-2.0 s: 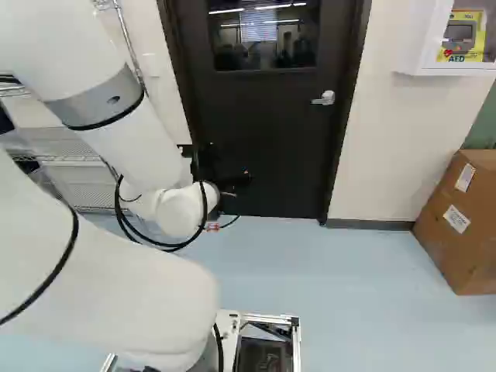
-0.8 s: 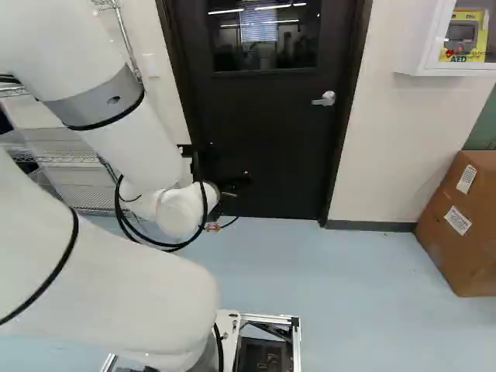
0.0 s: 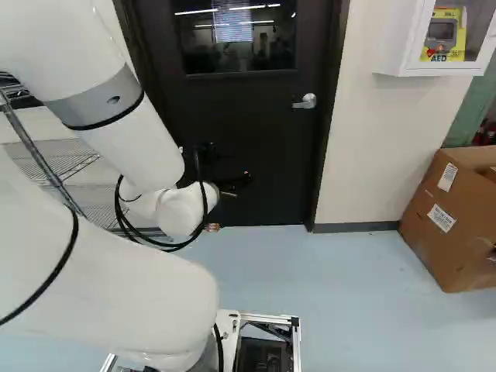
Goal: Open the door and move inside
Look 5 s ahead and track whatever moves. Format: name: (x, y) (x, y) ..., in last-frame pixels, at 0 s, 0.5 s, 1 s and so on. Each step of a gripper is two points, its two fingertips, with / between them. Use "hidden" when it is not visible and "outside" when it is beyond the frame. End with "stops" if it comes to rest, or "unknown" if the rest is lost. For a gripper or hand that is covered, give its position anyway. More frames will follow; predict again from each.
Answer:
dark door with window and lever handle: (239, 106) (211, 111) (183, 116) (173, 119) (163, 122) stops
black robot gripper: (236, 174)/(248, 177) (236, 174)/(248, 177) (236, 174)/(248, 177) (236, 173)/(248, 176) (236, 172)/(249, 175) (236, 164)/(249, 167) (238, 152)/(250, 155) (240, 139)/(252, 142) (242, 125)/(253, 128) (243, 108)/(254, 111) (240, 96)/(252, 99)

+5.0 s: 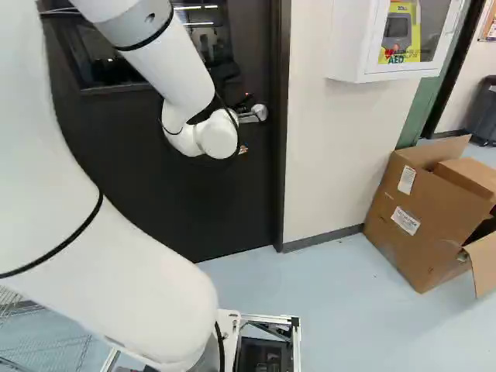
black robot gripper: (240, 96)/(252, 99) (239, 98)/(251, 101) (239, 101)/(250, 103) (238, 103)/(249, 105) (238, 111)/(249, 114) (239, 119)/(250, 121) (240, 128)/(251, 130) (240, 136)/(251, 139) (240, 136)/(251, 138) (240, 136)/(251, 138) (241, 130)/(252, 133)

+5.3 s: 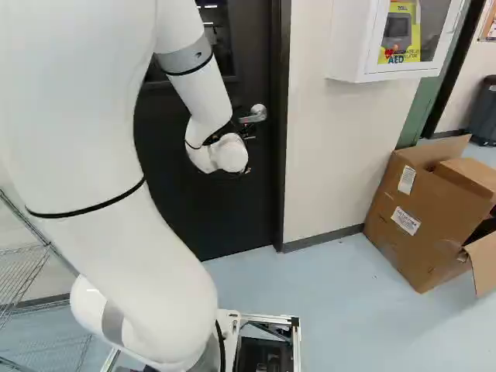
black robot gripper: (241, 126)/(252, 129) (241, 116)/(252, 118) (241, 107)/(252, 109) (240, 102)/(251, 104) (241, 102)/(252, 104) (242, 103)/(253, 105) (243, 110)/(253, 112) (244, 117)/(254, 120) (246, 126)/(256, 128) (247, 133)/(258, 136) (248, 135)/(258, 137)

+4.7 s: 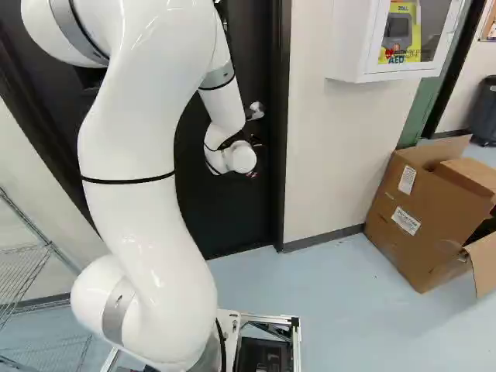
dark door with window and lever handle: (161, 121) (161, 121) (161, 121) (161, 120) (159, 119) (156, 118) (153, 117) stops
black robot gripper: (248, 135)/(258, 137) (248, 134)/(258, 137) (248, 133)/(258, 135) (247, 131)/(256, 133) (244, 129)/(253, 131) (242, 127)/(251, 130) (240, 126)/(249, 128) (239, 126)/(248, 128) (239, 127)/(247, 129) (237, 128)/(246, 130) (235, 131)/(244, 133)

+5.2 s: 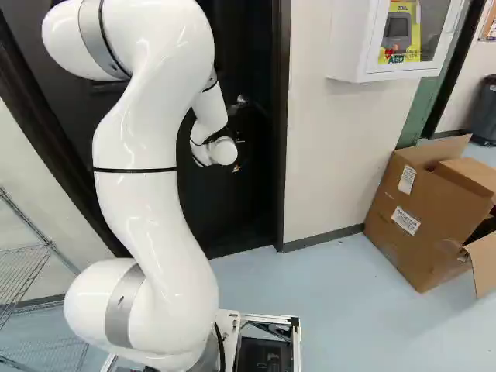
dark door with window and lever handle: (151, 115) (151, 115) (151, 115) (151, 115) (151, 115) (151, 116) (150, 118) (148, 122) (147, 126) (146, 130) (145, 134)
black robot gripper: (233, 133)/(243, 135) (233, 137)/(244, 139) (236, 143)/(247, 145) (239, 150)/(250, 152) (242, 156)/(253, 159) (243, 160)/(255, 164) stops

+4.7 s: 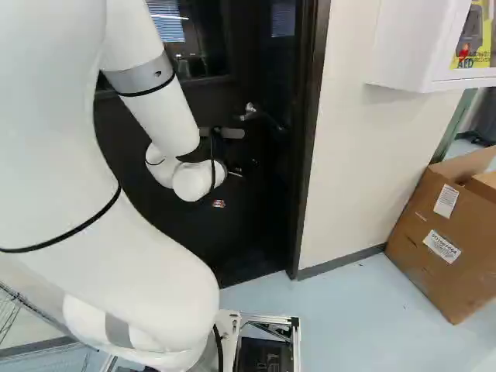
dark door with window and lever handle: (146, 132) (144, 136) (135, 141) (130, 145) (125, 149) (122, 151) stops
black robot gripper: (243, 160)/(255, 164) (243, 160)/(255, 164) (243, 160)/(254, 164) (243, 160)/(254, 164) (243, 160)/(254, 164) (241, 160)/(252, 163) (237, 158)/(249, 161) (233, 157)/(245, 160) (228, 157)/(240, 160) (221, 157)/(233, 160) (214, 156)/(226, 159)

